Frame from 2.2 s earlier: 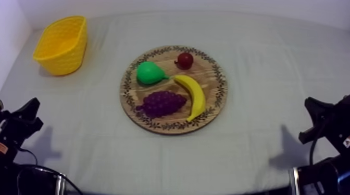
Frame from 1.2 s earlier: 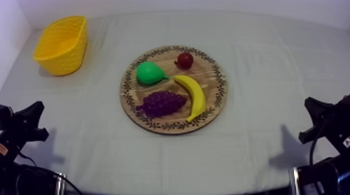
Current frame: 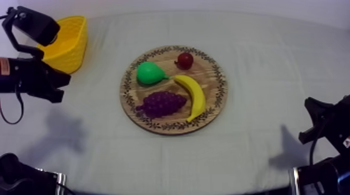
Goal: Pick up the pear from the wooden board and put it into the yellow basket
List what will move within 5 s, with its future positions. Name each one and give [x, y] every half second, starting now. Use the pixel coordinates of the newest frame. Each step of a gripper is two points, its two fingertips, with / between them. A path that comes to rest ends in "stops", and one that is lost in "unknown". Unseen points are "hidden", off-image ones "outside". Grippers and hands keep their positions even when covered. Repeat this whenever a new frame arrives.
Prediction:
green toy pear: [151, 73] [151, 73] [151, 73] [151, 73] [151, 73] [151, 73] [151, 73] [151, 73] [150, 68] [147, 47] [143, 25]
robot's left gripper: [67, 84]/[67, 84] [91, 52]/[91, 52] [118, 41]/[118, 41] [126, 37]/[127, 41] [123, 30]/[132, 47] [124, 33]/[136, 55] [131, 55]/[141, 76] [140, 64]/[150, 83] [143, 71]/[152, 86] [144, 68]/[153, 84] [141, 40]/[152, 57]

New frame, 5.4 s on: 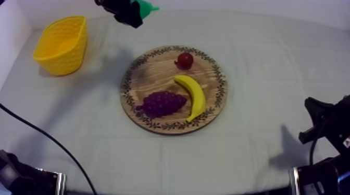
green toy pear: [140, 8] hidden hidden hidden [50, 19] [54, 32] [67, 45] [72, 45] stops
robot's left gripper: [123, 17]/[138, 31] [86, 0]/[106, 5] outside [31, 11]/[49, 7] [40, 26]/[57, 23] [49, 41]/[65, 38] [50, 50]/[71, 46] [46, 49]/[70, 46] [45, 40]/[60, 37] [41, 32]/[49, 32] [30, 34]/[36, 34]

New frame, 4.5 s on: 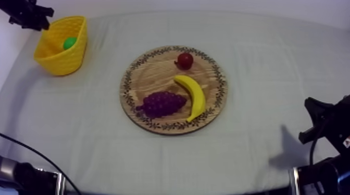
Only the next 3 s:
robot's left gripper: [41, 32]/[49, 32] [30, 34]/[36, 34] [27, 47]/[30, 47] [25, 83]/[25, 83] [28, 99]/[28, 99] [34, 106]/[34, 106] [32, 104]/[32, 104]

